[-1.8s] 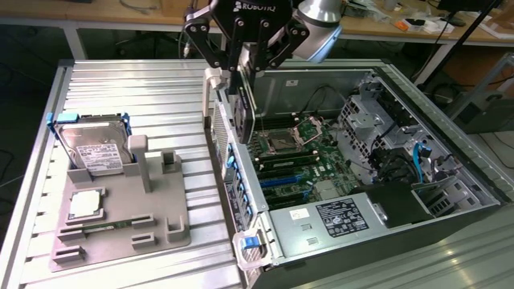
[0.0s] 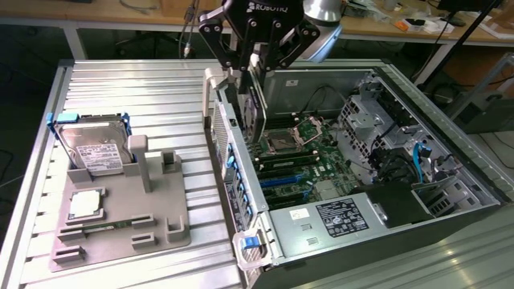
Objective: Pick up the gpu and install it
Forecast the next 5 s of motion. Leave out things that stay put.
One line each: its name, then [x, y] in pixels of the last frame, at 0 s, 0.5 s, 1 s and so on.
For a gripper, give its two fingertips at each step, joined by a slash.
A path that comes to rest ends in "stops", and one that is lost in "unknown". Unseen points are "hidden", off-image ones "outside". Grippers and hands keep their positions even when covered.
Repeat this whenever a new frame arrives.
graphics card with fan: [251, 105] [255, 105] [258, 105] [261, 105] [264, 104] [268, 104] [271, 104] [275, 103] [278, 103] [282, 103] [285, 102]
gripper: [255, 88]/[242, 88] [258, 87]/[245, 88] [261, 87]/[248, 87] [264, 87]/[251, 87] [267, 87]/[255, 87] [271, 87]/[258, 87] [274, 87]/[262, 87] [277, 87]/[265, 87] [281, 87]/[269, 87] [284, 86]/[272, 87] [287, 86]/[276, 86]

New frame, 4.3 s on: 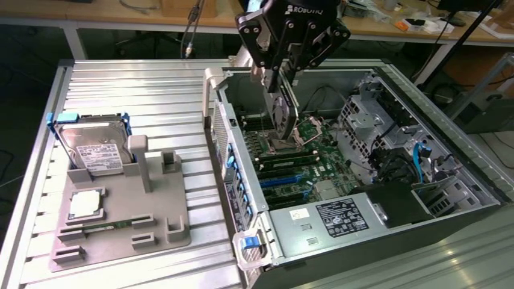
graphics card with fan: [280, 103] [284, 102] [287, 102] [291, 102] [292, 102] [292, 102] [292, 102] [297, 101] [303, 101] [307, 101] [309, 101]
gripper: [283, 86]/[271, 87] [286, 86]/[274, 86] [290, 86]/[278, 86] [293, 86]/[282, 86] [295, 86]/[283, 86] [295, 86]/[284, 86] [295, 86]/[284, 86] [298, 86]/[286, 86] [305, 86]/[294, 86] [311, 85]/[300, 86] [313, 85]/[302, 85]

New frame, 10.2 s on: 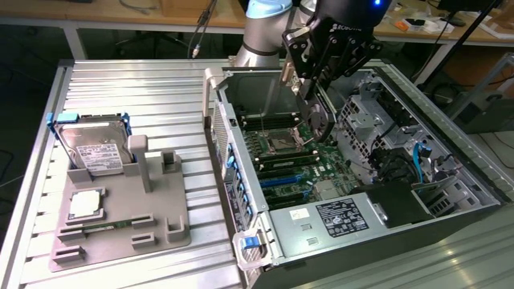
gripper: [316, 94]/[306, 94] [317, 94]/[306, 94] [317, 94]/[306, 94] [317, 94]/[306, 94] [320, 93]/[309, 94] [321, 93]/[311, 94] [323, 93]/[313, 94] [325, 93]/[315, 94] stops

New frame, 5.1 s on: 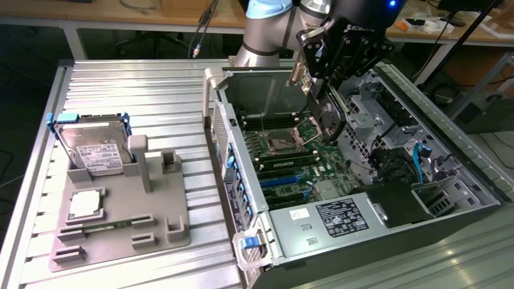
graphics card with fan: [323, 106] [323, 106] [326, 106] [332, 105] [337, 104] stops
gripper: [328, 93]/[317, 93] [327, 93]/[317, 93] [331, 93]/[320, 93] [337, 93]/[327, 93] [342, 92]/[332, 93] stops

